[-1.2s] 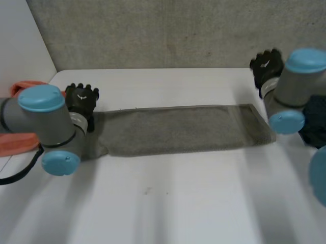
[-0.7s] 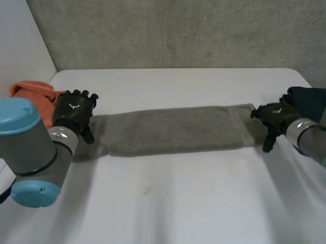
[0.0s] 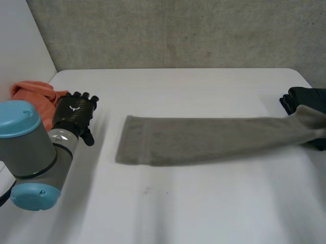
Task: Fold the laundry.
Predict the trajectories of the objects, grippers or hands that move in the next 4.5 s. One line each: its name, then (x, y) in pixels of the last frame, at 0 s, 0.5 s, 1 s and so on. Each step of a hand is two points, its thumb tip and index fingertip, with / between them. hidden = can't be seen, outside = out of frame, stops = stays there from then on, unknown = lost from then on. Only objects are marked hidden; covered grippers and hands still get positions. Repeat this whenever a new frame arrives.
grey towel: (223, 137) (215, 137) (186, 144) (186, 143) (185, 143) (182, 146) (179, 149) (176, 149) stops
left robot hand: (90, 143)/(96, 98) (88, 139)/(93, 93) (99, 141)/(107, 94) (113, 137)/(123, 89) (123, 142)/(133, 95) (152, 156)/(161, 111) (162, 168)/(171, 125) (151, 156)/(167, 110) (151, 132)/(176, 83) (149, 137)/(175, 88)
right robot hand: outside (216, 99)/(199, 82) (178, 162)/(162, 139) (212, 160)/(200, 132) (187, 141)/(175, 120) (197, 150)/(186, 118) (198, 160)/(187, 122) (192, 170)/(179, 130) (194, 180)/(178, 135) (193, 186)/(176, 141)

